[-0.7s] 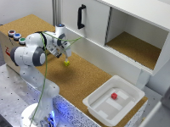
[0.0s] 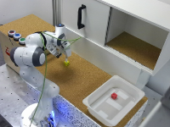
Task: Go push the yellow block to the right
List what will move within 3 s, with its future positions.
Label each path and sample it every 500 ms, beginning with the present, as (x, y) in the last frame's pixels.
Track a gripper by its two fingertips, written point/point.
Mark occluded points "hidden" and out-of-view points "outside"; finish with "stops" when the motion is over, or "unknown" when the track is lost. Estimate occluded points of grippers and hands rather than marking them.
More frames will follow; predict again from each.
yellow block: (67, 63) (67, 63) (67, 63) (67, 63) (67, 63) (68, 63) (70, 65)
gripper: (67, 57)/(62, 53) (66, 56)/(60, 51) (64, 56)/(59, 50) (65, 57)/(61, 53) (65, 57)/(64, 56) (66, 58)/(66, 58) (68, 60)/(68, 60)

